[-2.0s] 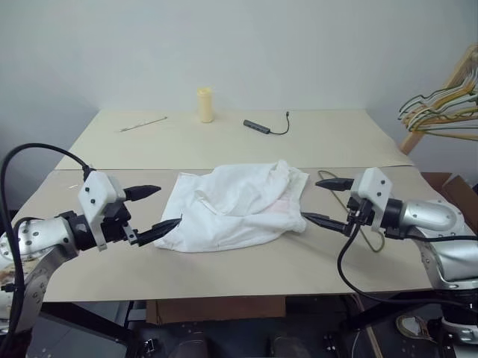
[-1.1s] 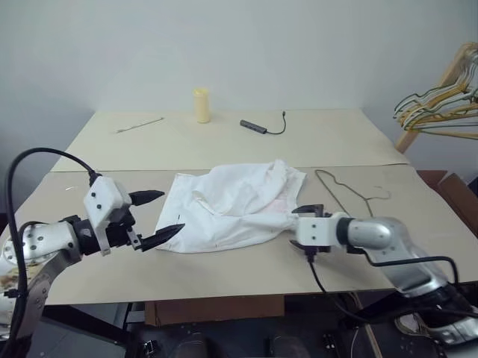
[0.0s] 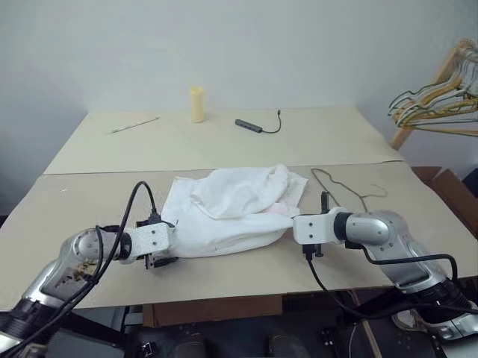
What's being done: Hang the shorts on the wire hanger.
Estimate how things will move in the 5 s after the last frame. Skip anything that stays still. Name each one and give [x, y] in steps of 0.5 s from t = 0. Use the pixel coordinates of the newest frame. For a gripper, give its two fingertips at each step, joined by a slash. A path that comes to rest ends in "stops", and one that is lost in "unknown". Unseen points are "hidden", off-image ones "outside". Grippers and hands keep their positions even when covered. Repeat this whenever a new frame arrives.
white shorts: [231, 212] [232, 207] [235, 219] [220, 81] [228, 97] [220, 154] [213, 211] [215, 232] [224, 241] [223, 243] [221, 244]
green wire hanger: [352, 202] [346, 200] [344, 199] [335, 194] [340, 195] [334, 195] [329, 196] [333, 198] [342, 202] [342, 200] [335, 207]
left gripper: [178, 227]/[181, 254] [178, 238]/[178, 241] [161, 239]/[162, 243] [153, 15]/[155, 19] [152, 54]/[153, 58] [155, 163]/[157, 168] [158, 272]/[161, 277] [164, 264]/[171, 280] [172, 199]/[185, 232] [195, 188]/[209, 222] [202, 187]/[215, 222]
right gripper: [292, 218]/[292, 222] [294, 213]/[294, 216] [302, 235]/[301, 241] [290, 32]/[288, 36] [303, 95]/[302, 98] [293, 158]/[293, 162] [284, 222]/[284, 225] [310, 220]/[304, 229] [355, 188]/[339, 208] [368, 214]/[359, 226] [370, 226]/[368, 231]

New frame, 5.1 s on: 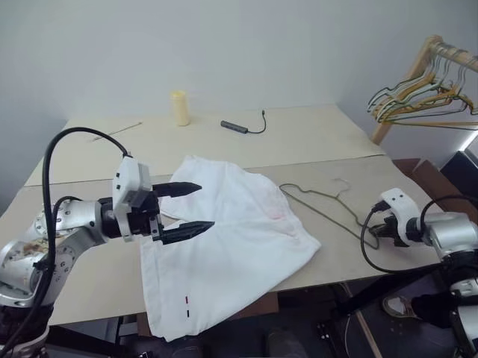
white shorts: [220, 245] [213, 248] [205, 253] [201, 254] [200, 255] [199, 255] [203, 253] [210, 250] [211, 249] stops
green wire hanger: [334, 209] [309, 180] [278, 147] [255, 144] [252, 140] [250, 134] [244, 174] [247, 177] [278, 187] [317, 200] [344, 216]
left gripper: [202, 187]/[215, 222] [205, 171]/[218, 200] [208, 154]/[221, 175] [221, 164]/[230, 186] [219, 178]/[222, 194] [213, 177]/[214, 181] [200, 197]/[202, 200] [205, 198]/[206, 201] [203, 188]/[209, 199] [200, 176]/[212, 198] [199, 175]/[214, 206]
right gripper: [370, 227]/[369, 231] [354, 188]/[353, 192] [336, 141]/[335, 144] [315, 128]/[314, 132] [316, 127]/[313, 134] [320, 128]/[312, 140] [311, 160]/[305, 194] [290, 181]/[287, 201] [309, 204]/[307, 216] [334, 230]/[333, 237] [352, 255]/[352, 258]

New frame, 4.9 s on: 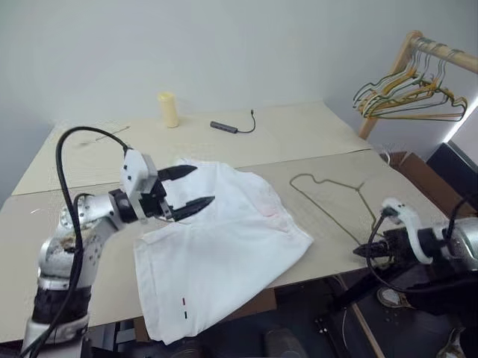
white shorts: [214, 248] [218, 246] [224, 244] [227, 243] [224, 253] [220, 254] [218, 248] [216, 241] [211, 242] [197, 252] [190, 255]
green wire hanger: [348, 210] [334, 222] [327, 213] [315, 207] [319, 225] [317, 220] [302, 195] [287, 169] [264, 157] [246, 165] [244, 169]
left gripper: [198, 167]/[215, 197] [199, 192]/[211, 226] [197, 194]/[210, 229] [196, 195]/[209, 231] [191, 198]/[208, 234] [194, 192]/[210, 230] [186, 162]/[203, 201] [179, 132]/[197, 172] [174, 98]/[191, 140] [209, 146]/[206, 175] [209, 185]/[208, 187]
right gripper: [353, 250]/[353, 253] [346, 262]/[346, 265] [339, 253]/[339, 256] [331, 245]/[331, 248] [354, 271]/[355, 274] [339, 260]/[340, 263] [328, 234]/[329, 237] [318, 208]/[318, 211] [304, 190]/[304, 193] [290, 191]/[290, 194] [290, 195]/[290, 198]

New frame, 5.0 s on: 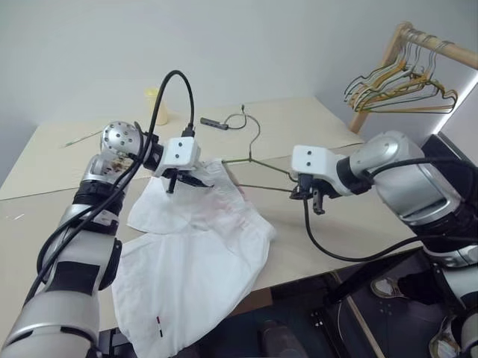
white shorts: [190, 255] [190, 255] [187, 256] [188, 255] [192, 255] [206, 253] [219, 252] [230, 249] [238, 237] [241, 233] [243, 235]
green wire hanger: [244, 169] [242, 168] [226, 153] [227, 153] [227, 155] [221, 172] [215, 189] [215, 199] [228, 186] [229, 179] [230, 177]
left gripper: [209, 185]/[208, 187] [200, 181]/[199, 183] [191, 184]/[190, 186] [192, 184]/[191, 186] [192, 186]/[191, 188] [186, 196]/[185, 199] [180, 207]/[180, 209] [182, 213]/[181, 215] [195, 204]/[193, 206] [197, 202]/[196, 204] [199, 199]/[197, 201]
right gripper: [290, 195]/[290, 198] [294, 176]/[291, 192] [344, 184]/[326, 204] [261, 229]/[249, 240] [249, 235]/[248, 238] [266, 221]/[265, 224] [283, 207]/[283, 210] [292, 200]/[292, 203] [280, 202]/[279, 205] [273, 195]/[271, 203] [306, 154]/[296, 180]

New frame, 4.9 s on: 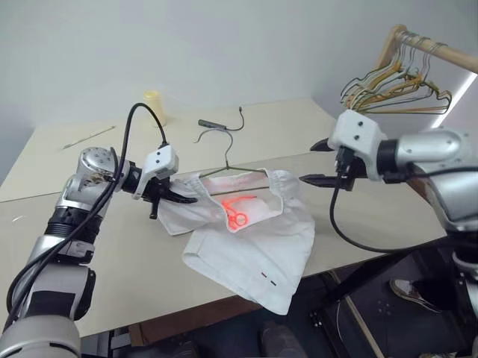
white shorts: [243, 234] [244, 236] [244, 239] [283, 226] [322, 214] [377, 186] [408, 196] [420, 202] [432, 199] [436, 198] [437, 202]
green wire hanger: [229, 177] [234, 178] [238, 183] [301, 173] [365, 162] [442, 131] [470, 143] hidden hidden hidden hidden
left gripper: [198, 199]/[196, 201] [201, 199]/[199, 201] [203, 202]/[202, 204] [212, 156]/[221, 166] [221, 110]/[241, 127] [225, 81]/[252, 100] [229, 80]/[254, 99] [230, 89]/[252, 110] [231, 98]/[249, 125] [224, 101]/[242, 128] [195, 145]/[213, 173]
right gripper: [309, 149]/[299, 178] [292, 174]/[286, 189] [278, 198]/[277, 201] [321, 200]/[320, 203] [364, 202]/[363, 205] [418, 181]/[417, 184] [446, 183]/[445, 186] [443, 181]/[442, 184] [461, 167]/[460, 172] outside [351, 95]/[320, 121]

